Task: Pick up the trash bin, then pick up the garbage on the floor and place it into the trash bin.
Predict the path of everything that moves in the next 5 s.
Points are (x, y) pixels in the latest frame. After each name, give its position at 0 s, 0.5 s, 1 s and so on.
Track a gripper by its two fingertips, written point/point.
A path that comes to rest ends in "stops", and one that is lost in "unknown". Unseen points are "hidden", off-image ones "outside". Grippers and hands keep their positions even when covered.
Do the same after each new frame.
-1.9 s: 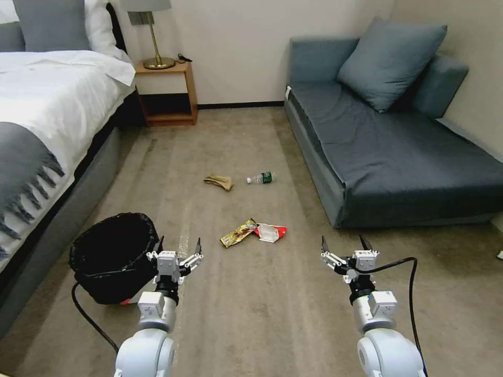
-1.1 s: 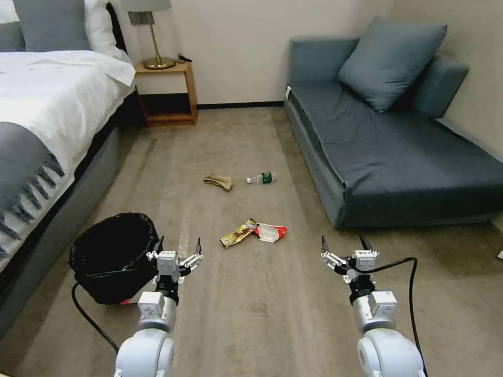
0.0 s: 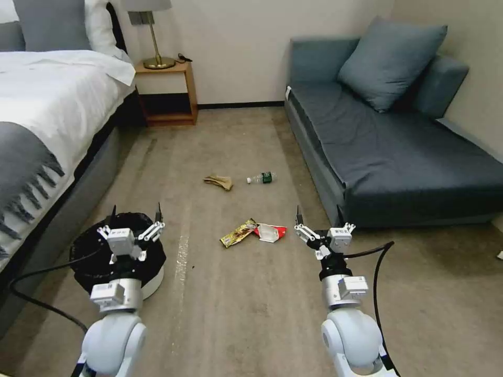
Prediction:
trash bin with black liner: (117, 258) (117, 258) (117, 258) (117, 258) (118, 256) (118, 253) (119, 249) (123, 239) (127, 233) (127, 229) (123, 227)
red and white wrapper: (270, 232) (270, 232) (270, 232) (270, 232) (270, 232) (270, 232) (270, 232) (270, 232) (270, 232) (270, 234) (271, 250)
yellow snack wrapper: (239, 233) (239, 233) (239, 233) (239, 233) (239, 233) (239, 233) (239, 233) (239, 233) (239, 233) (239, 235) (238, 251)
plastic bottle with green label: (262, 178) (262, 178) (262, 178) (262, 178) (262, 178) (262, 178) (262, 178) (262, 178) (262, 178) (262, 179) (263, 189)
crumpled brown paper: (219, 182) (219, 182) (219, 182) (219, 182) (219, 182) (219, 182) (219, 182) (219, 182) (219, 182) (219, 183) (218, 193)
robot's left gripper: (117, 208)/(159, 205) (117, 223)/(155, 220) (62, 223)/(99, 224) (41, 247)/(77, 244) (61, 249)/(89, 245) (70, 240)/(79, 239) (75, 244)/(77, 244) (80, 221)/(82, 220) (90, 218)/(91, 218) (90, 209)/(91, 209) (82, 207)/(83, 206)
robot's right gripper: (338, 207)/(300, 207) (350, 214)/(312, 220) (353, 222)/(314, 226) (352, 223)/(314, 226) (353, 223)/(315, 225) (354, 223)/(316, 225) (354, 222)/(316, 224) (354, 222)/(317, 224) (351, 222)/(313, 224) (335, 228)/(299, 234) (331, 231)/(297, 238)

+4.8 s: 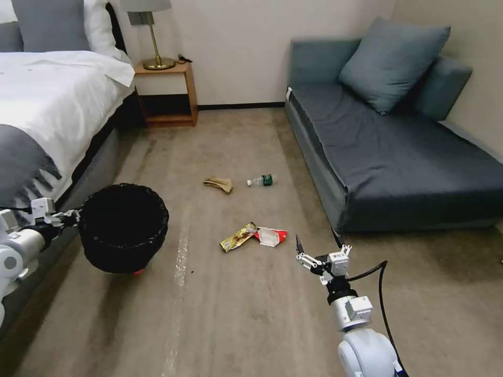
trash bin with black liner: (123, 228) (122, 227) (120, 226) (123, 229) (127, 232) (129, 233) (130, 233) (130, 234) (132, 234) (127, 235) (121, 236)
red and white wrapper: (270, 236) (272, 271) (274, 306) (275, 305) (275, 303) (268, 287) (249, 247) (171, 212) (150, 210) (143, 223) (135, 238)
yellow snack wrapper: (239, 237) (237, 273) (236, 308) (236, 306) (236, 305) (239, 298) (248, 280) (258, 284) stops
plastic bottle with green label: (263, 181) (263, 201) (264, 222) stops
crumpled brown paper: (219, 185) (216, 206) (212, 228) (212, 227) (212, 226) (212, 226) (212, 226) hidden (212, 226) stops
robot's left gripper: (84, 207)/(86, 207) (79, 208)/(81, 207) (79, 209)/(80, 208) (83, 211)/(85, 211) (87, 210)/(89, 210) (89, 211)/(91, 210) (91, 212)/(92, 212) (92, 211)/(93, 211) (95, 211)/(97, 211) (94, 212)/(96, 212) (74, 213)/(75, 213)
robot's right gripper: (333, 230)/(298, 237) (326, 235)/(293, 243) (304, 261)/(277, 279) (287, 290)/(268, 315) (281, 294)/(271, 308) (278, 301)/(277, 302) (256, 250)/(256, 250) (181, 210)/(181, 210) (151, 211)/(151, 211) (158, 206)/(142, 215) (211, 216)/(184, 230)

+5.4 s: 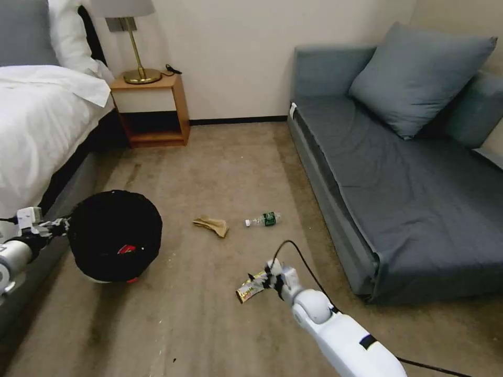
trash bin with black liner: (116, 236) (119, 237) (119, 237) (118, 237) (122, 238) (128, 239) (130, 241) (136, 240) (130, 240) (125, 241) (122, 241)
red and white wrapper: (128, 251) (130, 251) (129, 251) (128, 251) (132, 252) (139, 253) (138, 255) (146, 251) (141, 252) (134, 253) (130, 253)
yellow snack wrapper: (259, 284) (259, 284) (258, 282) (257, 279) (234, 258) (196, 225) (109, 199) (150, 234) (145, 234) (140, 235) (136, 234)
robot's left gripper: (73, 215)/(74, 214) (79, 215)/(80, 215) (78, 215)/(80, 214) (78, 215)/(80, 214) (79, 215)/(80, 215) (89, 218)/(90, 217) (94, 218)/(95, 217) (98, 217)/(100, 217) (91, 218)/(93, 217) (81, 218)/(82, 218) (83, 218)/(84, 217)
robot's right gripper: (271, 261)/(248, 273) (271, 276)/(254, 297) (265, 278)/(257, 290) (257, 282)/(257, 282) (257, 268)/(257, 269) (213, 225)/(213, 225) (125, 205)/(125, 205) (154, 201)/(145, 207) (179, 199)/(154, 214) (274, 217)/(245, 228) (273, 229)/(245, 240)

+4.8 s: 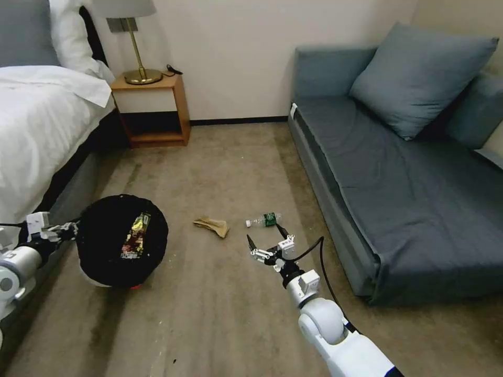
trash bin with black liner: (123, 241) (122, 240) (121, 239) (121, 237) (122, 238) (119, 240) (115, 239) (114, 240) (114, 242) (112, 241) (110, 237)
yellow snack wrapper: (136, 235) (135, 234) (135, 233) (136, 231) (137, 232) (134, 234) (131, 233) (129, 234) (130, 236) (127, 235) (127, 231)
plastic bottle with green label: (264, 220) (265, 243) (267, 266) (269, 294) (270, 305) (270, 303) (263, 280) (253, 265) stops
crumpled brown paper: (212, 226) (209, 250) (206, 275) (203, 303) (201, 314) stops
robot's left gripper: (82, 218)/(83, 218) (81, 217)/(83, 217) (80, 216)/(81, 216) (79, 216)/(81, 216) (80, 216)/(82, 216) (79, 221)/(81, 220) (73, 218)/(74, 218) (71, 219)/(73, 218) (73, 220)/(74, 219) (69, 221)/(71, 220) (68, 215)/(69, 215)
robot's right gripper: (277, 225)/(248, 236) (273, 229)/(245, 240) (270, 231)/(243, 243) (266, 235)/(239, 249) (271, 264)/(254, 289) (274, 269)/(268, 297) (274, 279)/(273, 307) (274, 268)/(273, 295) (259, 245)/(265, 270) (247, 241)/(260, 263) (244, 253)/(260, 272)

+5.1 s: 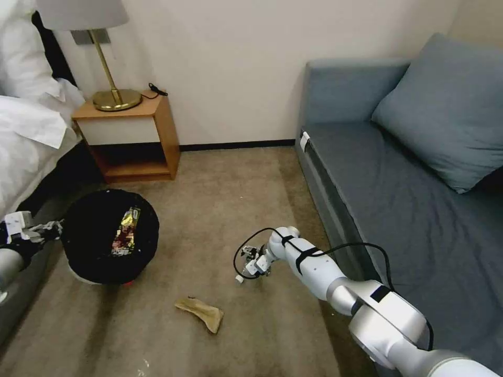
yellow snack wrapper: (127, 230) (125, 231) (123, 231) (127, 232) (130, 232) (133, 231) (134, 229) (130, 229) (123, 231) (115, 234) (117, 232)
plastic bottle with green label: (250, 265) (250, 263) (249, 260) (240, 224) (166, 193) (120, 196) (137, 211) (132, 236) (127, 236) stops
robot's right gripper: (243, 254)/(260, 272) (242, 259)/(252, 269) (246, 260)/(249, 264) (238, 221)/(238, 227) (164, 189)/(158, 193) (123, 192)/(116, 195) (144, 207)/(128, 217) (140, 205)/(108, 227) (207, 221)/(182, 242) (221, 266)/(202, 290) (212, 293)/(193, 318)

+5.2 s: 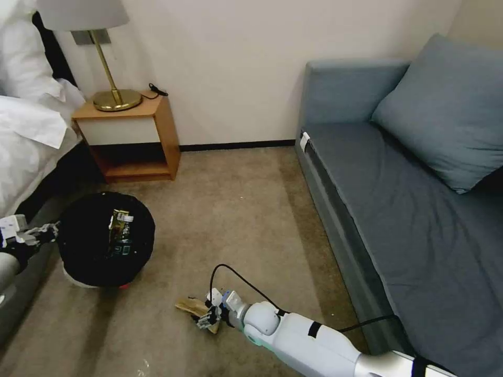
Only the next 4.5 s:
trash bin with black liner: (106, 240) (106, 240) (107, 239) (110, 238) (120, 237) (120, 237) (122, 238) (124, 239) (126, 239) (131, 239)
yellow snack wrapper: (118, 232) (120, 232) (120, 232) (122, 231) (133, 230) (134, 229) (135, 231) (137, 233) (139, 233) (144, 233)
plastic bottle with green label: (124, 236) (126, 236) (126, 235) (128, 235) (138, 234) (138, 234) (140, 236) (141, 237) (144, 237) (148, 237)
crumpled brown paper: (201, 313) (201, 313) (202, 301) (192, 251) (136, 200) (145, 208) (140, 225) (134, 241) (131, 252) (135, 254)
robot's left gripper: (61, 218)/(63, 218) (61, 219)/(62, 219) (62, 219)/(63, 218) (65, 216)/(66, 215) (77, 215)/(78, 215) (78, 214)/(80, 213) (82, 215)/(84, 215) (86, 215)/(87, 214) stops
robot's right gripper: (210, 294)/(192, 316) (207, 303)/(200, 313) (203, 308)/(203, 308) (205, 239)/(205, 239) (147, 201)/(147, 201) (149, 209)/(149, 209) (141, 213)/(141, 213) (134, 220)/(128, 224) (134, 203)/(109, 218) (236, 172)/(206, 186)

